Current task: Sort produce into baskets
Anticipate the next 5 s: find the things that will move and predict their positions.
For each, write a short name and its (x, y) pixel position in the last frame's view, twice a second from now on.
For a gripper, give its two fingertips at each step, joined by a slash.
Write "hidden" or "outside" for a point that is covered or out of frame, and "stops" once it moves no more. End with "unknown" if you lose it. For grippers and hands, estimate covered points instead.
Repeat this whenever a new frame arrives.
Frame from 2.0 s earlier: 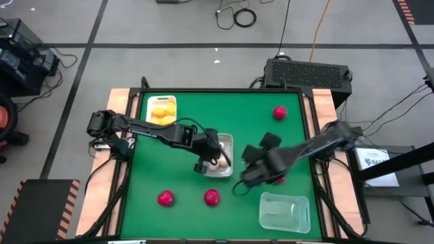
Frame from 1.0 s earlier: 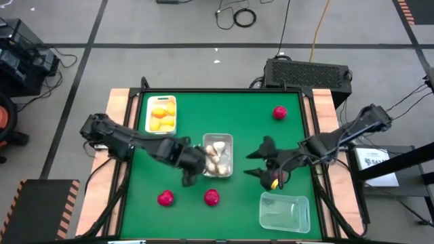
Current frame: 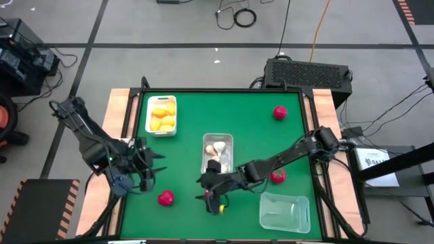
white plastic basket: (217, 155) (217, 155) (217, 155) (217, 156) (219, 162) (221, 165) (222, 166) (234, 172) (224, 159) (212, 151) (212, 150)
red tomato: (212, 197) (212, 197) (212, 197) hidden hidden hidden hidden (238, 204) (229, 187) (222, 173) (227, 181)
pinkish garlic bulb: (211, 150) (211, 150) (211, 150) (211, 152) (213, 166) hidden hidden (258, 195) stops
white garlic bulb: (219, 146) (219, 146) (219, 146) (220, 149) (223, 163) hidden hidden hidden hidden hidden hidden
robot's right gripper: (195, 198)/(196, 184) (209, 198)/(209, 184) (206, 204)/(206, 185) (207, 204)/(208, 186) (210, 206)/(212, 191) (215, 202)/(218, 187) (208, 201)/(212, 186) (229, 212)/(233, 196) (221, 196)/(225, 181) (212, 179)/(216, 167) (221, 192)/(224, 181)

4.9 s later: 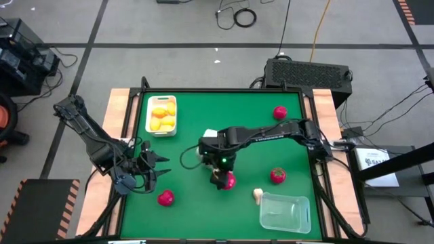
white plastic basket: (212, 150) (212, 150) (213, 150) (213, 150) (213, 150) (213, 150) (213, 150) (214, 150) (214, 150) (211, 143) (208, 137)
red tomato: (227, 181) hidden hidden hidden hidden (296, 213) (296, 213) (296, 213) (296, 213) (296, 213) hidden
cream garlic bulb: hidden hidden hidden (231, 165) (231, 165) (231, 165) (231, 165) (231, 165) (231, 165) (231, 165) (239, 172)
robot's left gripper: (170, 161)/(171, 170) (170, 160)/(171, 170) (179, 165)/(180, 175) (200, 173)/(200, 184) (206, 163)/(206, 176) (216, 147)/(221, 154) (215, 142)/(222, 147) (217, 142)/(225, 147) (219, 144)/(223, 146) (220, 146)/(221, 147) (214, 135)/(215, 136)
robot's right gripper: (219, 189)/(223, 179) (226, 197)/(230, 184) (262, 220)/(268, 204) (278, 220)/(285, 205) (279, 221)/(284, 202) (272, 200)/(279, 182) (279, 195)/(283, 175) (284, 191)/(285, 171) (285, 190)/(286, 169) (284, 192)/(286, 171) (284, 199)/(286, 178)

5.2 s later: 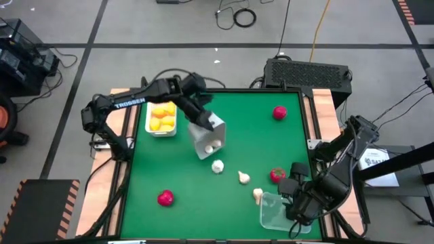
white plastic basket: (207, 136) (206, 136) (213, 146) (216, 153) (217, 156) (217, 155) (216, 152) stops
white garlic bulb: (218, 166) (216, 171) (218, 176) (220, 183) stops
small white garlic: (209, 149) (212, 150) (213, 159) (212, 164) (214, 169) stops
beige garlic bulb: (216, 144) (210, 142) (218, 154) (224, 163) (225, 168) stops
robot's left gripper: (211, 130)/(212, 130) (208, 127)/(209, 127) (214, 138)/(215, 137) (215, 140)/(215, 139) (215, 139)/(216, 138) (212, 135)/(214, 137) (213, 126)/(216, 130) (202, 110)/(205, 116) (196, 148)/(198, 152) (191, 144)/(194, 148) (190, 144)/(191, 146)
robot's right gripper: (284, 202)/(287, 181) (285, 206)/(290, 186) (285, 206)/(290, 186) (283, 207)/(289, 187) (283, 209)/(288, 189) (283, 209)/(288, 189) (282, 210)/(287, 190) (273, 200)/(278, 180) (251, 192)/(258, 174) (240, 178)/(247, 161) (243, 164)/(245, 160)

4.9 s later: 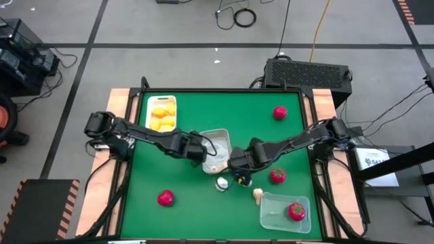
cream garlic bulb: (246, 181) (246, 181) (246, 181) (246, 181) hidden hidden hidden hidden hidden (220, 155) (220, 151)
robot's left gripper: (190, 143)/(193, 146) (193, 143)/(193, 143) (200, 142)/(200, 142) (203, 144)/(203, 144) (198, 141)/(199, 142) (193, 143)/(197, 148) (187, 145)/(192, 152) (180, 146)/(185, 152) (170, 140)/(176, 146) (171, 136)/(177, 143) (171, 136)/(177, 142)
robot's right gripper: (244, 166)/(247, 158) (240, 164)/(240, 164) (235, 171)/(235, 171) (235, 172)/(235, 172) (243, 178)/(244, 177) (242, 187)/(248, 178) (243, 188)/(251, 175) (247, 186)/(252, 177) (250, 184)/(253, 179) (218, 162)/(221, 157) (216, 150)/(222, 141)

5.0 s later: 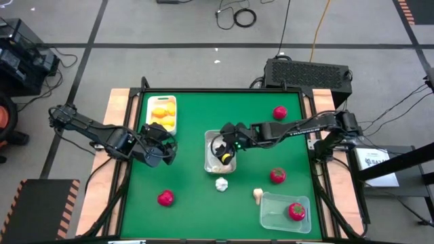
robot's left gripper: (171, 136)/(177, 142) (171, 138)/(177, 144) (187, 151)/(190, 160) (192, 160)/(192, 171) (192, 162)/(191, 172) (193, 158)/(193, 168) (194, 153)/(194, 163) (194, 151)/(195, 161) (194, 151)/(195, 161) (194, 151)/(195, 160) (193, 146)/(196, 154)
robot's right gripper: (216, 150)/(222, 141) (219, 173)/(225, 163) (233, 193)/(242, 184) (244, 187)/(256, 178) (249, 196)/(258, 185) (253, 197)/(261, 185) (256, 197)/(263, 185) (255, 192)/(259, 185) (234, 177)/(238, 170) (213, 148)/(217, 141) (219, 143)/(224, 134)

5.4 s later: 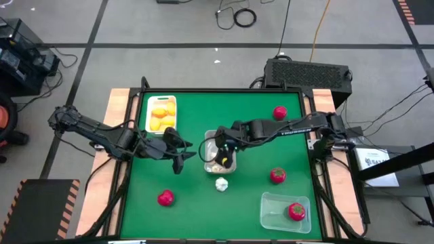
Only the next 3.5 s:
white garlic bulb: (221, 184) (221, 184) (221, 184) (221, 184) (221, 184) (221, 184) (216, 166) (214, 152)
robot's left gripper: (193, 145)/(196, 153) (182, 174)/(178, 184) (183, 177)/(178, 187) (185, 174)/(181, 184) (187, 170)/(185, 181) stops
robot's right gripper: (219, 153)/(226, 141) (218, 191)/(230, 186) (214, 191)/(228, 189) (216, 185)/(229, 181) (219, 184)/(226, 182) (223, 185)/(224, 184) (220, 169)/(220, 169) (217, 149)/(218, 149)

